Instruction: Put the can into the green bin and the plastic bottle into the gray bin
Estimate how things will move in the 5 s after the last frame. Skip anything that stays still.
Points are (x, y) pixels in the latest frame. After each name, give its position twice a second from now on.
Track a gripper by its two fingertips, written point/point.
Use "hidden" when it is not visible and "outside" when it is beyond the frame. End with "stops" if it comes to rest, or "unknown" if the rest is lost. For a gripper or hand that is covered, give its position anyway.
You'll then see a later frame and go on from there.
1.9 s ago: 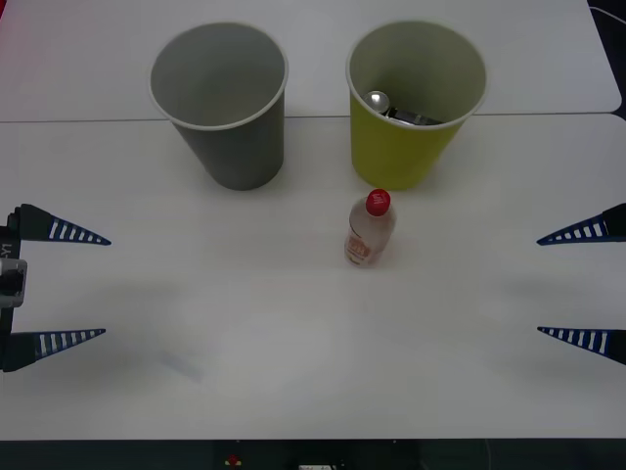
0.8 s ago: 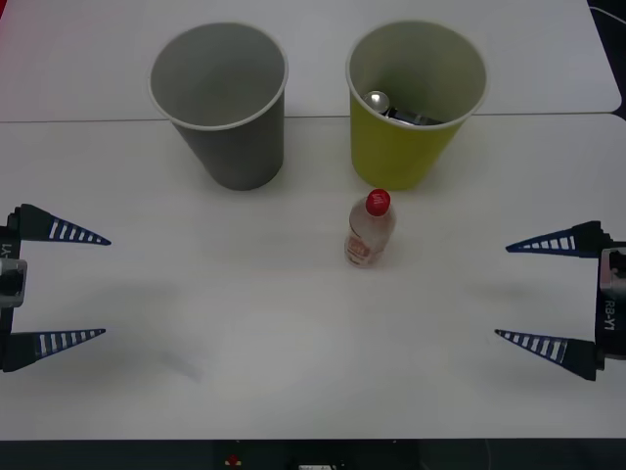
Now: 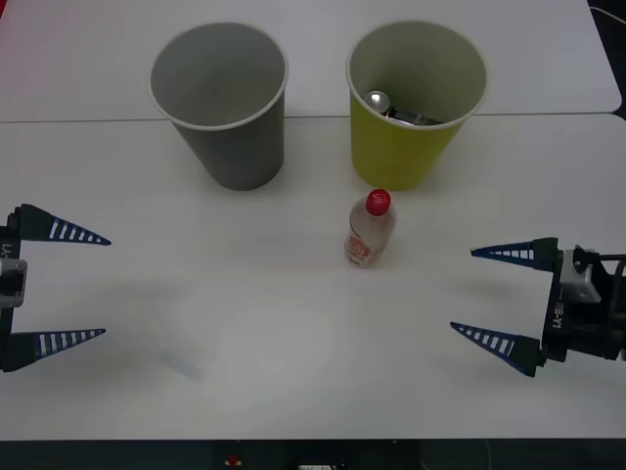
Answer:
plastic bottle with red cap: (370, 229) (370, 229) (370, 229) (370, 229) (368, 229) (367, 229) (367, 229) (364, 232) (371, 236) (380, 233) (384, 221)
robot's right gripper: (456, 322)/(475, 256) (426, 305)/(454, 249) (396, 284)/(432, 238) (373, 278)/(409, 234) (350, 270)/(387, 228) (335, 258)/(372, 216) (332, 251)/(367, 212) (344, 235)/(353, 224) (349, 241)/(357, 230) (358, 242)/(366, 231) (360, 234)/(368, 223)

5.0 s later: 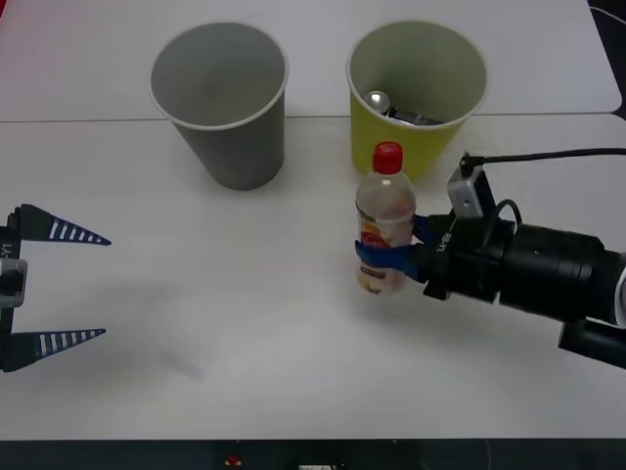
plastic bottle with red cap: (384, 221) (376, 201) (347, 163) (312, 111) (268, 60) (224, 34) (201, 26) (199, 28) (238, 112) (230, 110) (221, 109)
robot's right gripper: (360, 234)/(368, 223) (352, 218)/(363, 207) (338, 191)/(349, 176) (297, 138)/(307, 122) (241, 57)/(253, 43) (192, 22)/(206, 10) (173, 14)/(187, 3) (166, 21)/outside (146, 32)/outside (158, 19)/outside (221, 65)/(264, 0)

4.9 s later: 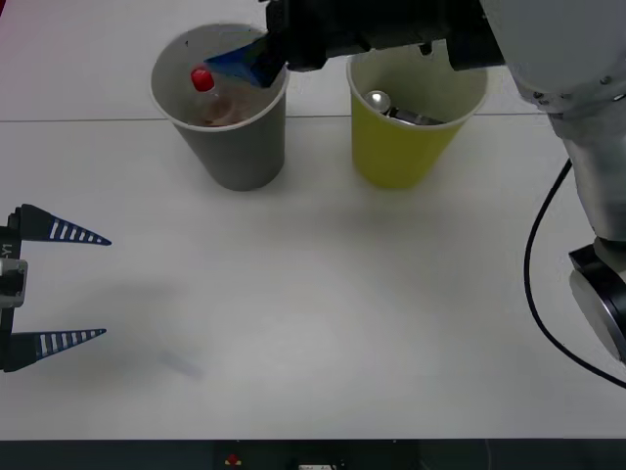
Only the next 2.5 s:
robot's right gripper: (210, 55)/outside (280, 132)/(309, 56) (360, 210)/(371, 127) (436, 258)/(442, 176) (500, 288)/(501, 208) (535, 311)/(526, 229)

